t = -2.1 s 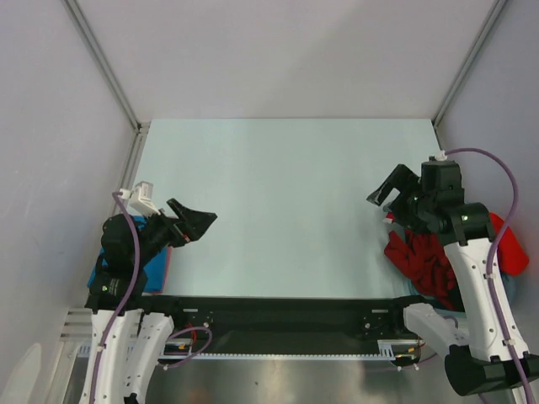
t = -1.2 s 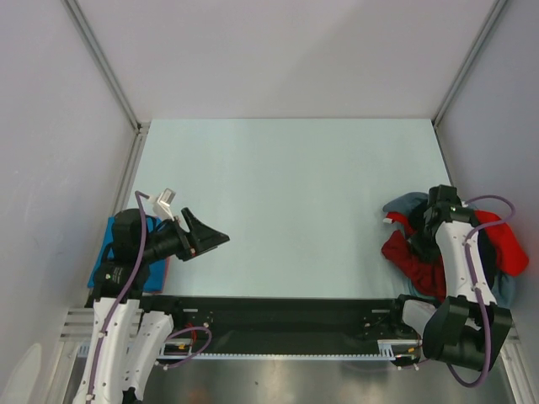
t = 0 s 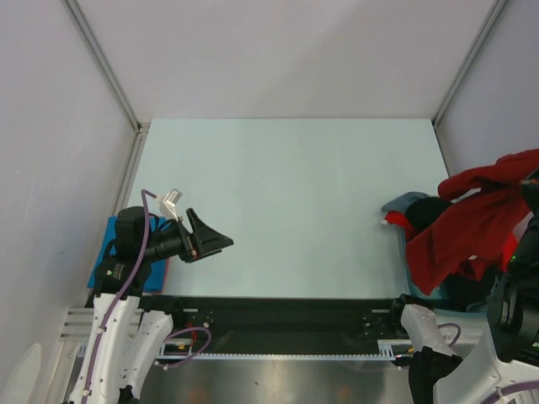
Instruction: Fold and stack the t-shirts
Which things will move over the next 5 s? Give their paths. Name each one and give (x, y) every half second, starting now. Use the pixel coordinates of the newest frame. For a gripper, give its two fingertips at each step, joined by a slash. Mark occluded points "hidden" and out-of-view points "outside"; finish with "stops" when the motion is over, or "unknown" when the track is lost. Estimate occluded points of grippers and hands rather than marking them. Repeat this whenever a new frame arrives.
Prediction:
dark red t-shirt: (472, 221) (502, 127) (356, 156) (281, 211) (280, 226) (280, 226) (284, 223) (297, 199) (323, 144) (316, 178) (285, 193)
robot's left gripper: (221, 247)/(232, 240) (211, 242)/(226, 230) (199, 219)/(214, 209) (218, 204)/(239, 197) (218, 224)/(242, 219) (221, 232)/(240, 227) (234, 226)/(234, 226) (219, 154)/(219, 154) (182, 123)/(182, 123) (201, 164)/(201, 164) (183, 190)/(192, 187)
robot's right gripper: outside outside (301, 87)/(301, 87) (340, 192)/(353, 199) (315, 197)/(332, 202) (303, 202)/(313, 204) (300, 205)/(300, 205) (343, 144)/(343, 144) (413, 104)/(413, 104) (326, 108)/(326, 108) (327, 152)/(339, 157)

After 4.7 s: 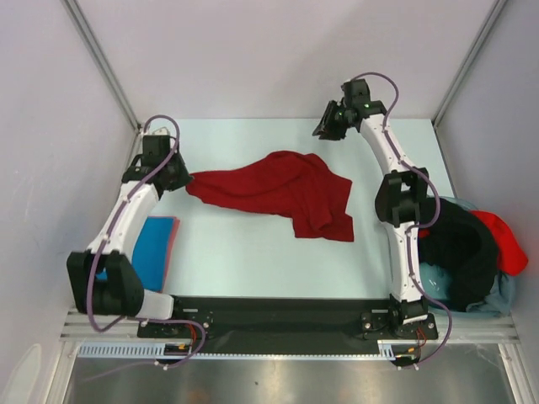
dark red t-shirt: (288, 192) (283, 193) (280, 194) (289, 184) (295, 178) (295, 178) (295, 178) (295, 178) (295, 176) (289, 179) (286, 180)
robot's left gripper: (189, 180)/(189, 180) (181, 196)/(199, 190) (205, 205)/(220, 201) (206, 202)/(219, 199) (210, 222)/(220, 219) (221, 247)/(233, 240) (222, 252)/(226, 241) (220, 242)/(222, 233) (208, 228)/(208, 228) (180, 204)/(180, 204) (180, 190)/(180, 190)
robot's right gripper: (315, 133)/(320, 136) (326, 189)/(339, 194) (322, 217)/(323, 217) (351, 134)/(351, 134) (357, 165)/(368, 171) (350, 182)/(363, 187) (341, 190)/(354, 195) (343, 190)/(356, 194) (350, 189)/(363, 194) (353, 207)/(364, 210) (353, 202)/(364, 204)

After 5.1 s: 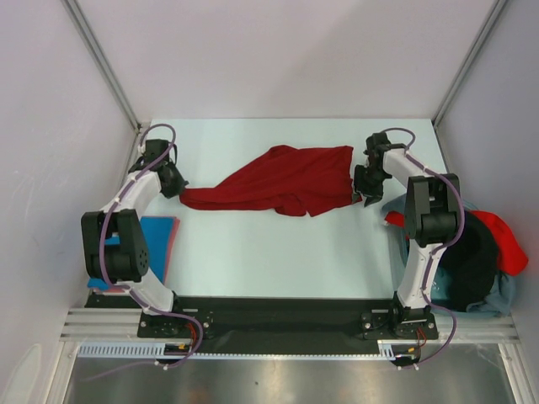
dark red t-shirt: (286, 180) (286, 180) (286, 180) (286, 179) (282, 170) (286, 149) (290, 127) (287, 133) (291, 110) (290, 169) (286, 179)
robot's left gripper: (182, 191)/(182, 191) (184, 193)/(184, 193) (184, 193)/(184, 193) (184, 187)/(184, 187) (179, 146)/(179, 146) (141, 52)/(141, 52) (93, 20)/(93, 20) (82, 8)/(82, 8) outside (65, 21)/(65, 21) (173, 112)/(173, 112)
robot's right gripper: (354, 202)/(365, 205) (354, 196)/(364, 199) (356, 197)/(358, 197) (357, 185)/(357, 185) (374, 102)/(374, 102) (447, 16)/(447, 16) outside outside outside outside (390, 67)/(390, 67)

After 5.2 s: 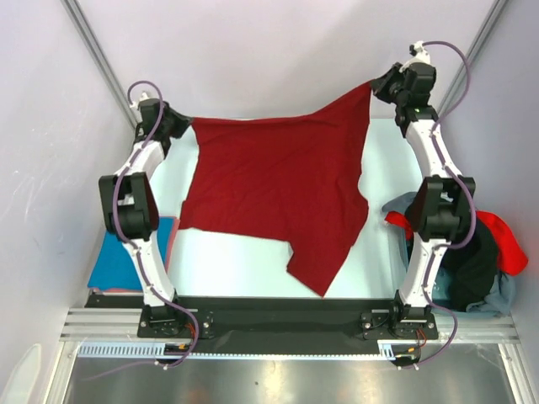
dark red t-shirt: (285, 183) (294, 138) (301, 97) (296, 126) (298, 202) (296, 221) (292, 214) (281, 207) (280, 213) (280, 217) (280, 221)
robot's left gripper: (190, 118)/(190, 118) (181, 66)/(181, 66) outside outside (132, 63)/(132, 63) (205, 140)/(205, 140) (208, 131)/(208, 131) (200, 129)/(200, 129) (193, 147)/(193, 147) (192, 159)/(192, 159) (194, 173)/(194, 173)
robot's right gripper: (373, 82)/(373, 82) (394, 31)/(394, 31) outside outside (478, 38)/(478, 38) (386, 121)/(386, 121) (370, 118)/(370, 118) (357, 116)/(357, 116) (359, 139)/(359, 139) (370, 158)/(370, 158) (369, 174)/(369, 174)

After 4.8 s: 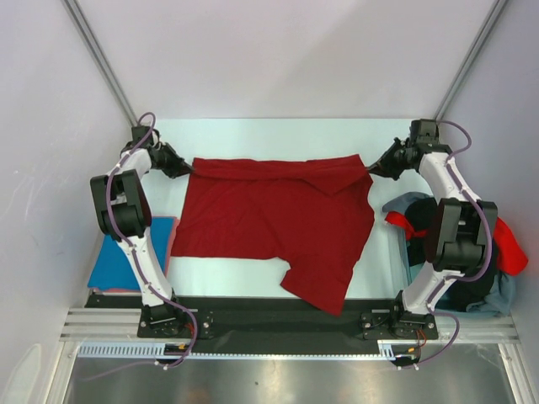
robot's left gripper: (194, 170)/(194, 170) (193, 175)/(193, 175) (192, 179)/(192, 179) (191, 186)/(191, 186) (190, 186)/(190, 186) (189, 186)/(189, 186) (189, 185)/(189, 185) (188, 186)/(188, 186) (180, 186)/(190, 178) (193, 166)/(202, 160) (198, 166)/(201, 164)
robot's right gripper: (369, 170)/(369, 170) (370, 174)/(370, 174) (371, 181)/(371, 181) (371, 191)/(371, 191) (366, 207)/(366, 207) (361, 209)/(361, 209) (358, 211)/(358, 211) (354, 219)/(354, 219) (360, 177)/(370, 185) (361, 160)/(371, 168) (364, 164)/(371, 169)

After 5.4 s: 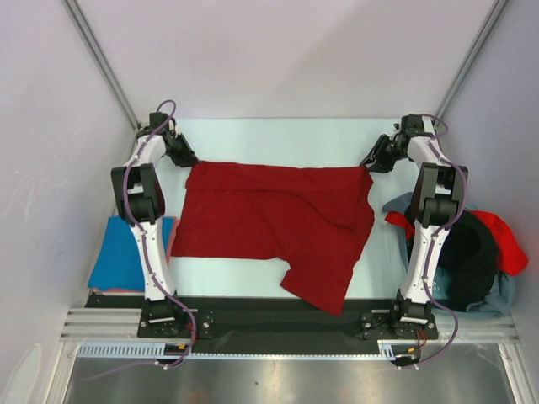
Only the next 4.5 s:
dark red t-shirt: (280, 223) (280, 223) (285, 217) (288, 212) stops
robot's left gripper: (199, 164)/(200, 163) (200, 164)/(200, 164) (200, 161)/(200, 161) (195, 156)/(199, 152) (193, 160)/(201, 155) (226, 202)/(233, 199) (222, 209)/(229, 208) stops
robot's right gripper: (362, 165)/(368, 170) (363, 170)/(363, 170) (375, 163)/(375, 163) (372, 153)/(374, 154) (376, 157)/(388, 165) (331, 203)/(338, 203) (330, 200)/(337, 200) (334, 179)/(340, 178) (336, 156)/(349, 156) (337, 177)/(351, 185)

